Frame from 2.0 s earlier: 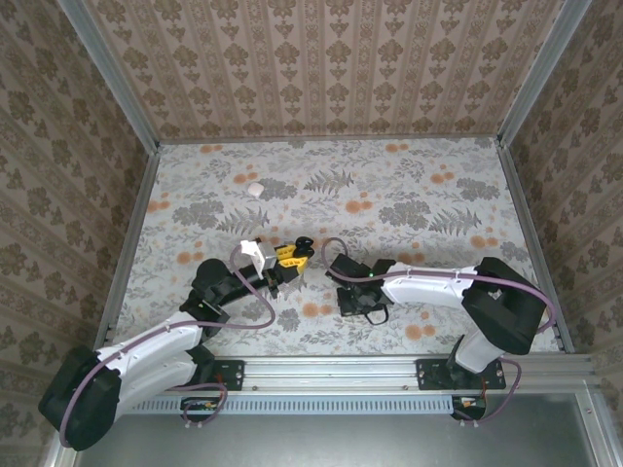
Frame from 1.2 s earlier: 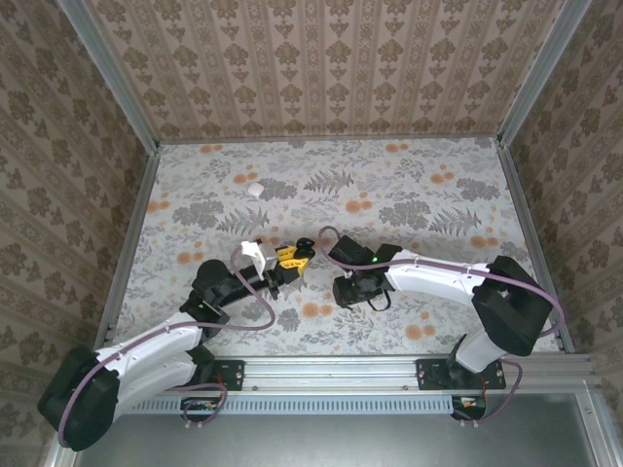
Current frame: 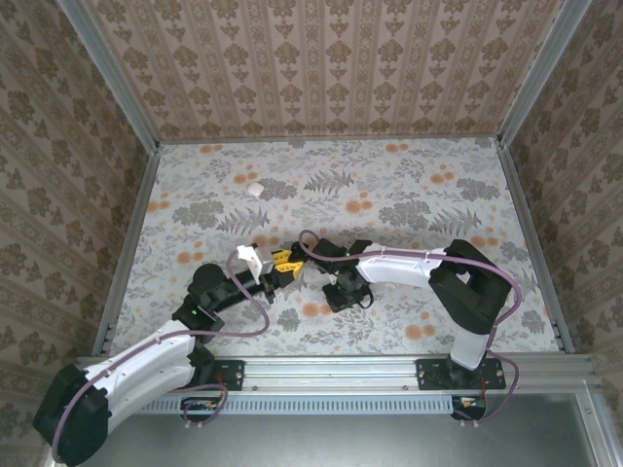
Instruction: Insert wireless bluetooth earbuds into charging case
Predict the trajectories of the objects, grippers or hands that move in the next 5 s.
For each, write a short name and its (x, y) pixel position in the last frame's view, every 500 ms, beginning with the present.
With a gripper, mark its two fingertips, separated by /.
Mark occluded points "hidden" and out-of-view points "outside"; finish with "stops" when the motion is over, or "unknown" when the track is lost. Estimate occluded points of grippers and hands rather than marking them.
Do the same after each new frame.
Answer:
black round charging case: (300, 251) (301, 252) (301, 252) (300, 252) (302, 246) (316, 232) (325, 215) (324, 207) stops
robot's left gripper: (299, 257)/(301, 260) (300, 257)/(301, 260) (300, 258)/(302, 261) (300, 257)/(301, 261) (300, 252)/(302, 255) (317, 237)/(319, 241) (325, 219)/(328, 222) (323, 211)/(325, 214) stops
robot's right gripper: (335, 305)/(342, 301) (336, 307)/(345, 302) (343, 305)/(349, 302) (347, 298)/(352, 296) (346, 260)/(351, 260) (358, 212)/(363, 213) (350, 183)/(355, 185) (339, 185)/(341, 188) (342, 185)/(344, 188) (335, 189)/(337, 191) (333, 190)/(335, 193)

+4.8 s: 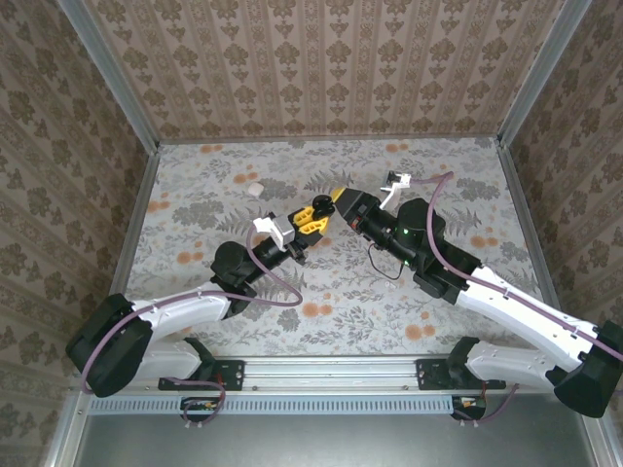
black round charging case: (323, 206) (322, 206) (323, 207) (324, 208) (326, 211) (328, 216) (330, 219) (331, 221) (331, 223) stops
small black earbud: (330, 202) (327, 205) (328, 207) (329, 208) (330, 211) (333, 215) (336, 218) (337, 220) (339, 222) stops
robot's left gripper: (323, 211)/(326, 215) (323, 211)/(326, 214) (325, 213)/(327, 216) (324, 212)/(327, 215) (327, 216)/(329, 220) (329, 222)/(331, 225) (331, 224)/(332, 228) (331, 225)/(333, 229) (332, 227)/(333, 231) stops
robot's right gripper: (334, 190)/(336, 192) (330, 194)/(332, 196) (334, 201)/(336, 203) (331, 199)/(334, 201) (331, 203)/(334, 205) (337, 208)/(339, 210) (339, 210)/(341, 213) (340, 211)/(342, 213) (341, 212)/(343, 215) (344, 213)/(346, 216) (345, 216)/(346, 218)

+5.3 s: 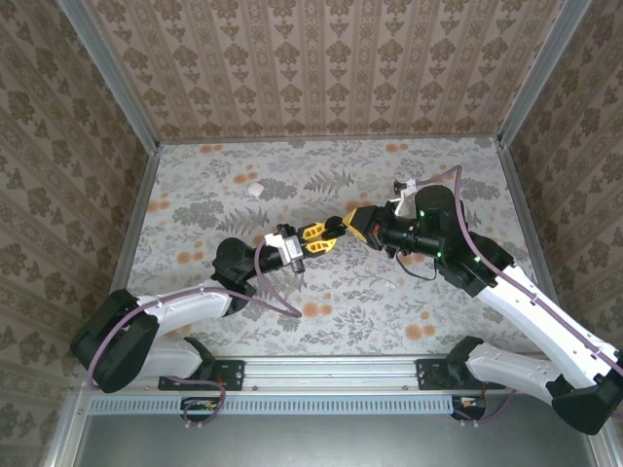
black round charging case: (334, 228) (335, 228) (336, 228) (337, 228) (338, 228) (338, 226) (329, 215) (322, 205) (322, 202) (324, 201) (320, 205)
robot's left gripper: (334, 231)/(335, 235) (335, 231)/(337, 235) (336, 230)/(337, 234) (336, 231)/(338, 235) (338, 232)/(339, 236) (339, 230)/(341, 233) (330, 218)/(332, 222) (320, 208)/(321, 211) (324, 206)/(325, 208) stops
robot's right gripper: (345, 216)/(347, 218) (344, 217)/(345, 219) (345, 217)/(346, 219) (347, 220)/(348, 222) (344, 222)/(345, 225) (340, 219)/(345, 226) (342, 213)/(352, 222) (341, 193)/(351, 201) (326, 192)/(334, 198) (324, 191)/(331, 196) (323, 190)/(331, 191)

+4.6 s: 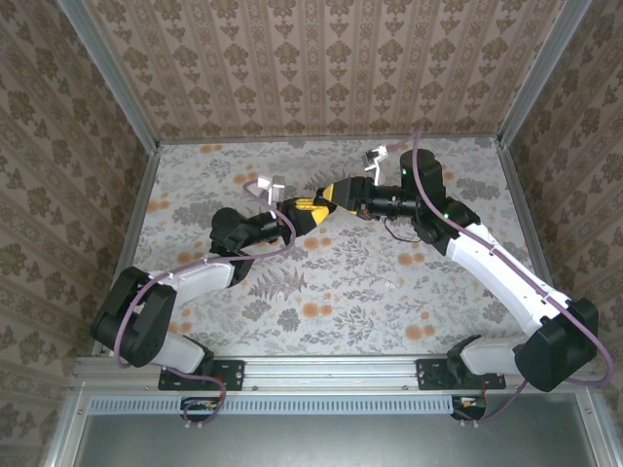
black round charging case: (324, 200) (319, 206) (280, 202) (243, 214) (234, 228) (232, 233) (231, 237) (231, 238) (231, 238) (231, 238) hidden
white charging case: (255, 189) (255, 189) (255, 189) (255, 189) (255, 189) (255, 189) (255, 189) (269, 203) (285, 220) (299, 234) hidden
robot's left gripper: (327, 206)/(328, 208) (325, 210)/(326, 212) (281, 201)/(282, 201) (232, 220)/(234, 219) (227, 242)/(233, 237) (205, 220)/(219, 214) (241, 188)/(255, 185) (252, 186)/(264, 183) (271, 200)/(281, 199) (291, 238)/(304, 238) (229, 226)/(257, 220)
robot's right gripper: (324, 192)/(331, 196) (324, 189)/(332, 189) (333, 190)/(344, 190) (344, 209)/(359, 211) (338, 219)/(354, 222) (332, 219)/(348, 221) (336, 225)/(353, 226) (339, 227)/(355, 228) (342, 228)/(358, 230) (342, 235)/(359, 236) (309, 243)/(328, 241)

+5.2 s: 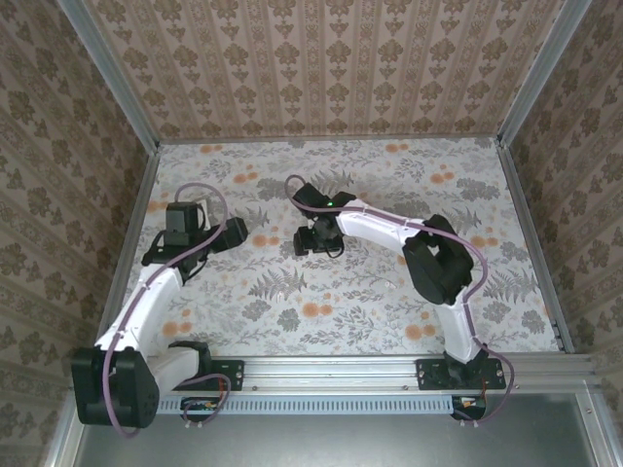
white charging case: hidden (305, 247) (306, 247) (306, 240) (307, 223) (307, 218) (306, 216) (304, 214) (307, 215) stops
robot's left gripper: (210, 237)/(241, 226) (213, 255)/(241, 244) (238, 263)/(262, 257) (254, 250)/(272, 248) (284, 229)/(302, 239) (305, 218)/(315, 226) (312, 219)/(315, 221) (309, 217)/(311, 219) (312, 221)/(314, 223) stops
robot's right gripper: (301, 248)/(320, 246) (295, 247)/(314, 244) (297, 245)/(313, 242) (302, 245)/(315, 244) (300, 212)/(312, 215) (299, 212)/(310, 218) (299, 208)/(312, 215) (300, 202)/(316, 212) (295, 205)/(310, 215) (298, 202)/(313, 211) (300, 206)/(309, 212)

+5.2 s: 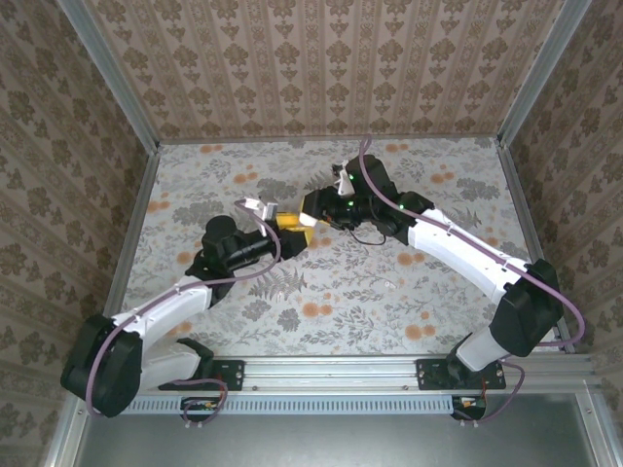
white charging case: (308, 219) (315, 222) (316, 221) (317, 220) (309, 217) (299, 213) (299, 222) (294, 227) stops
robot's left gripper: (301, 218)/(312, 228) (300, 209)/(307, 217) (314, 215)/(319, 221) (316, 214)/(318, 216) (302, 211)/(304, 213) (298, 213)/(300, 215) (297, 222)/(299, 224) (292, 225)/(293, 227) stops
robot's right gripper: (301, 205)/(311, 210) (307, 207)/(318, 211) (308, 208)/(320, 211) (307, 205)/(321, 210) (309, 206)/(321, 211) (303, 205)/(315, 210) (308, 201)/(321, 207) (303, 222)/(314, 224) (294, 223)/(303, 225) (296, 210)/(304, 213) (293, 211)/(302, 215)

